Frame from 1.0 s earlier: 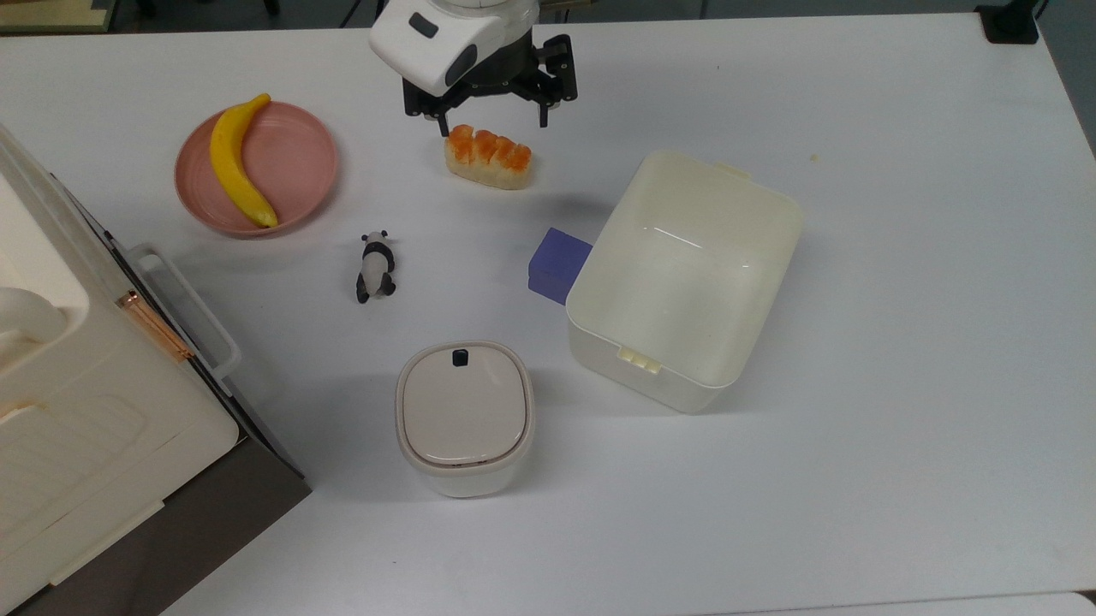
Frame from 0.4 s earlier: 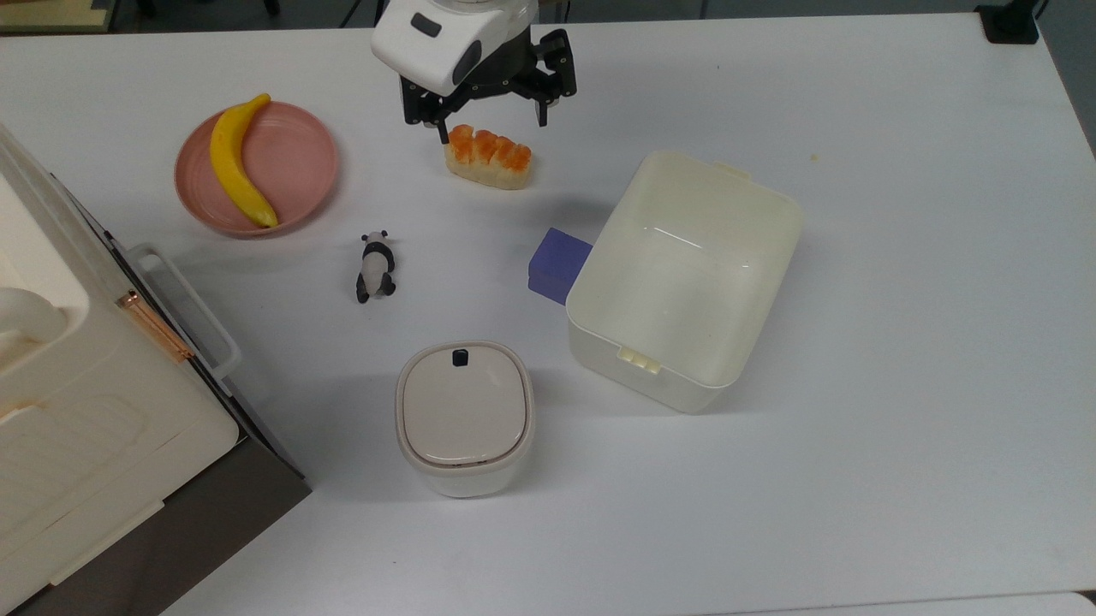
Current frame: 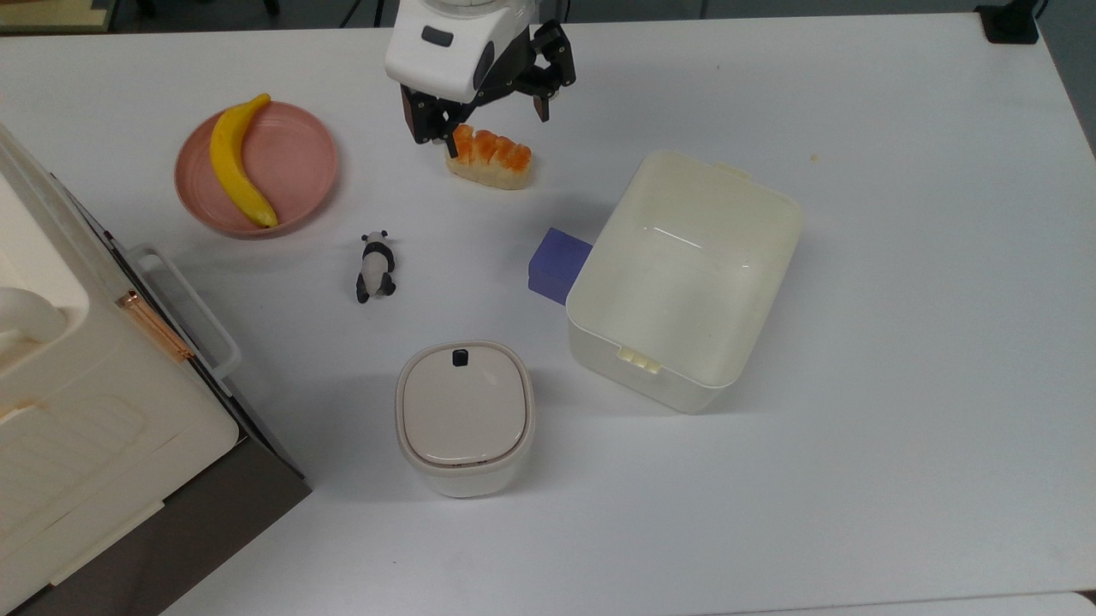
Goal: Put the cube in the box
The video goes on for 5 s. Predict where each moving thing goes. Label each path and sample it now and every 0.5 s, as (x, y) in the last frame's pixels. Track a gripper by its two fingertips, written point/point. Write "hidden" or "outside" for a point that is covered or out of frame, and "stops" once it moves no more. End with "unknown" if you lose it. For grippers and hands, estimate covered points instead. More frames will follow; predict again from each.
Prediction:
purple cube: (560, 267) (560, 267) (560, 267) (560, 267) (558, 266) (490, 207) (550, 202) (656, 294) (675, 352) (687, 359) (687, 359)
gripper: (454, 148)/(536, 116) (470, 203)/(529, 150) (510, 248)/(551, 192) (528, 284)/(562, 229) (545, 286)/(567, 249) (472, 224)/(497, 185) (526, 212)/(555, 171) (637, 256)/(671, 201) (612, 242)/(668, 187) (482, 154)/(568, 131) (441, 131)/(531, 134)

